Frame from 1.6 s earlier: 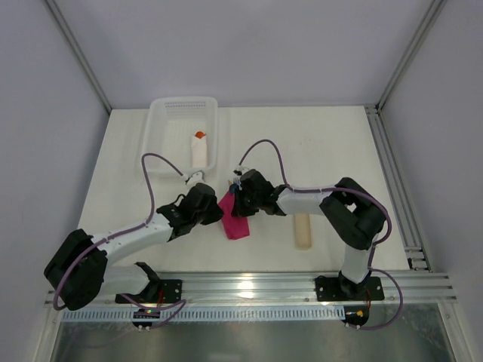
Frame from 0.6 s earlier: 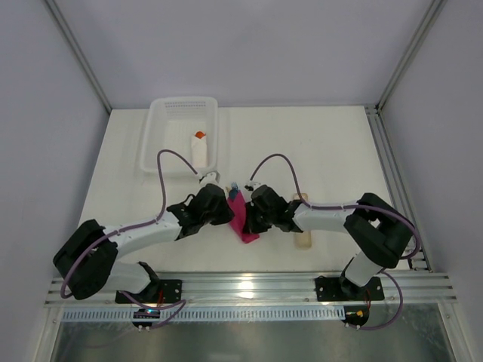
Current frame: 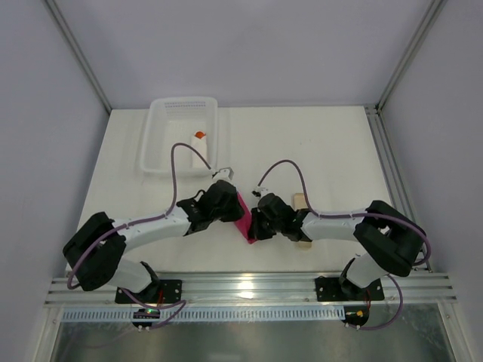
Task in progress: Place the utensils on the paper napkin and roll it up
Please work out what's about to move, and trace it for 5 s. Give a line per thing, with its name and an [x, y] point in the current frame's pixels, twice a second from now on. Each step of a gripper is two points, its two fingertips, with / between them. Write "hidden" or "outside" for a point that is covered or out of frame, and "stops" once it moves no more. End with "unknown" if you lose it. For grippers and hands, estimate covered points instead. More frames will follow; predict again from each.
pink paper napkin: [244, 219] [246, 220] [248, 220] [248, 220] [250, 221] stops
robot's left gripper: [244, 211]/[244, 211] [254, 212]/[254, 212] [257, 213]/[257, 213] [258, 213]/[258, 213] [262, 213]/[262, 213] [263, 214]/[263, 214] [263, 214]/[263, 214] [264, 213]/[264, 213] [265, 214]/[265, 214] [261, 209]/[266, 209] [254, 207]/[254, 207]
robot's right gripper: [248, 235]/[248, 235] [249, 236]/[249, 236] [252, 236]/[252, 236] [256, 236]/[256, 236] [255, 240]/[255, 240] [265, 239]/[266, 239] [262, 225]/[270, 224] [260, 224]/[267, 224] [262, 224]/[262, 224] stops

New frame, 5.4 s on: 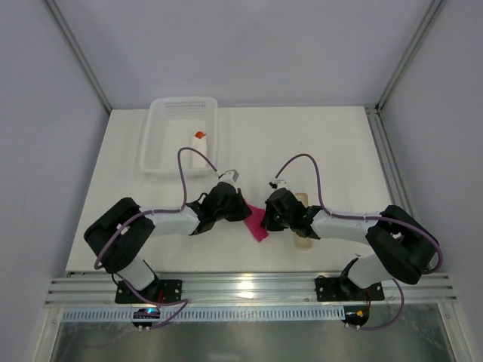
pink paper napkin: [254, 220] [254, 220] [253, 221] [252, 221] [252, 221] [252, 221] [252, 221] [252, 222] [248, 223] [241, 224] [241, 225]
blue spoon: [248, 213] [248, 213] [247, 213] [247, 213] [247, 213] [247, 213] [247, 213] [246, 214] [243, 215] [238, 217] [238, 218]
metal fork: [248, 210] [248, 210] [247, 211] [247, 211] [247, 211] [247, 211] [247, 211] [246, 211] [243, 213] [239, 215] [239, 216]
gold knife: [246, 213] [246, 213] [245, 213] [244, 213] [244, 213] [244, 213] [244, 213] [244, 214] [240, 215] [235, 217] [234, 218]
robot's left gripper: [251, 211]/[251, 211] [254, 213]/[254, 213] [253, 213]/[253, 213] [253, 213]/[253, 213] [252, 213]/[252, 213] [253, 214]/[253, 214] [253, 214]/[253, 214] [253, 214]/[253, 214] [252, 215]/[252, 215] [236, 193]/[239, 193] [239, 217]/[240, 217]
robot's right gripper: [262, 224]/[262, 224] [262, 224]/[262, 224] [261, 219]/[265, 218] [246, 225]/[246, 225] [247, 233]/[247, 233] [250, 241]/[250, 241] [260, 245]/[260, 245] [254, 224]/[254, 224] [251, 229]/[251, 229] [245, 235]/[245, 235] [241, 237]/[241, 237]

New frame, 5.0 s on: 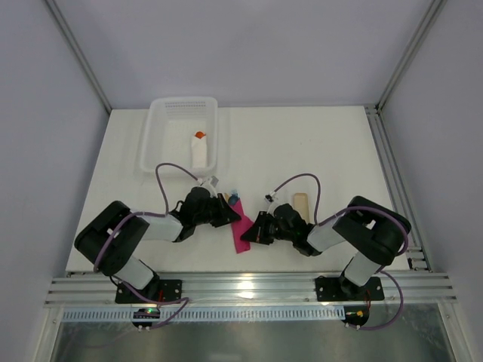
robot's left gripper: [240, 217]/[240, 217] [245, 217]/[245, 217] [247, 219]/[247, 219] [249, 219]/[249, 219] [250, 219]/[250, 219] [251, 219]/[251, 219] [250, 219]/[250, 219] [250, 219]/[250, 219] [251, 219]/[251, 219] [249, 220]/[249, 220] [238, 207]/[244, 206]
robot's right gripper: [241, 237]/[241, 237] [239, 237]/[239, 237] [241, 237]/[241, 237] [236, 240]/[236, 240] [238, 245]/[238, 245] [240, 256]/[240, 256] [250, 249]/[257, 249] [242, 239]/[250, 240] [239, 237]/[245, 238] [243, 237]/[243, 237] [245, 239]/[245, 239]

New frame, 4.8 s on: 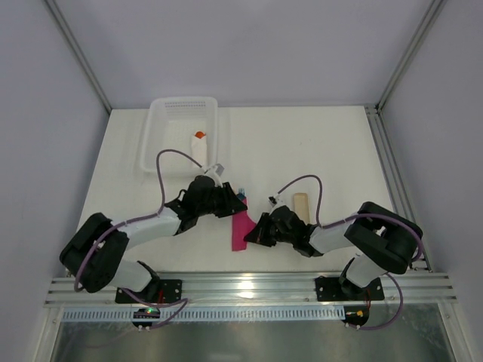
robot's left gripper: [242, 208]/[246, 207] [225, 229]/[233, 226] [224, 232]/[233, 229] [224, 234]/[234, 229] [227, 232]/[238, 225] [234, 232]/[243, 222] [238, 229]/[246, 219] [243, 227]/[249, 217] [244, 224]/[250, 217] [246, 222]/[249, 217] [247, 221]/[249, 218]

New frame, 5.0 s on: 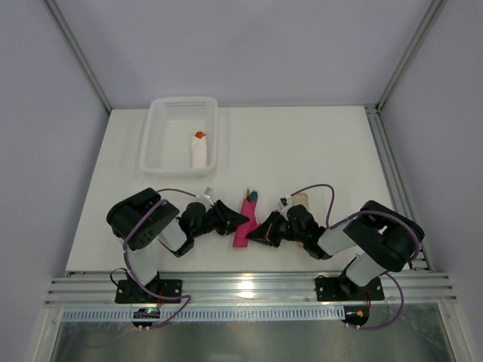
pink paper napkin: [246, 223] [249, 224] [252, 224] [253, 224] [253, 218] [243, 213] [237, 214] [235, 213] [232, 211] [229, 210] [227, 210]
blue spoon: [248, 214] [251, 215] [257, 216] [258, 215] [258, 208] [248, 201] [242, 202] [239, 201] [236, 200] [234, 199] [232, 198]
metal fork: [249, 213] [252, 214] [257, 214] [259, 214] [260, 208] [250, 200] [243, 201] [241, 201] [239, 198] [236, 197] [233, 196]
gold knife: [244, 213] [248, 214] [253, 215] [253, 213] [253, 206] [242, 199] [237, 200] [234, 199] [231, 197] [229, 196] [226, 195]
robot's left gripper: [247, 221]/[249, 218] [251, 221]/[255, 216] [255, 221]/[258, 217] [258, 219]/[259, 218] [258, 213]/[258, 213] [246, 206]/[246, 206] [240, 207]/[241, 207] [238, 207]/[239, 207] [236, 205]/[236, 205] [234, 205]/[234, 205] [231, 203]/[232, 203]
robot's right gripper: [246, 236]/[246, 236] [247, 236]/[247, 236] [248, 236]/[248, 236] [253, 235]/[253, 235] [269, 225]/[276, 227] [262, 213]/[270, 213] [240, 218]/[248, 217] [234, 217]/[241, 216] [230, 217]/[237, 215] [227, 218]/[234, 217] [223, 217]/[229, 216]

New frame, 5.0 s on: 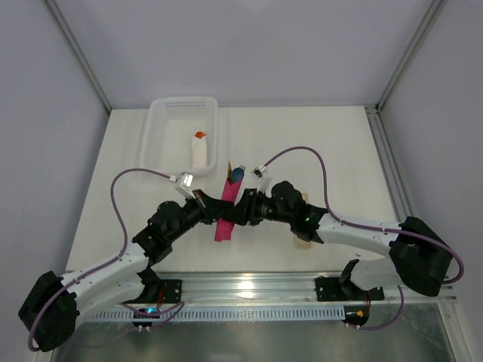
pink paper napkin: [227, 210] [226, 209] [226, 210] [225, 215] [224, 220] [224, 222] [224, 226] [225, 228] [223, 227] stops
blue spoon: [232, 198] [230, 196] [230, 197] [226, 202] [222, 208] [220, 210] [220, 215] [220, 217] [218, 217] [217, 215] [217, 212]
metal fork: [233, 196] [232, 195] [232, 195] [228, 201] [224, 206] [223, 208] [222, 213] [222, 215] [220, 214] [219, 213] [218, 211]
gold knife: [226, 195] [224, 193] [224, 194] [221, 200] [217, 207] [216, 209] [216, 215] [216, 217] [213, 217] stops
robot's left gripper: [231, 203]/[232, 203] [229, 201]/[230, 201] [229, 202]/[229, 202] [227, 204]/[229, 204] [221, 206]/[227, 205] [216, 211]/[224, 212] [219, 219]/[227, 223] [223, 224]/[228, 226] [227, 223]/[230, 225] stops
robot's right gripper: [223, 217]/[229, 216] [219, 219]/[224, 217] [220, 219]/[223, 218] [222, 223]/[224, 221] [223, 230]/[224, 229] [224, 231]/[225, 230] [225, 235]/[226, 234] [227, 238]/[227, 237] [224, 237]/[225, 236] stops

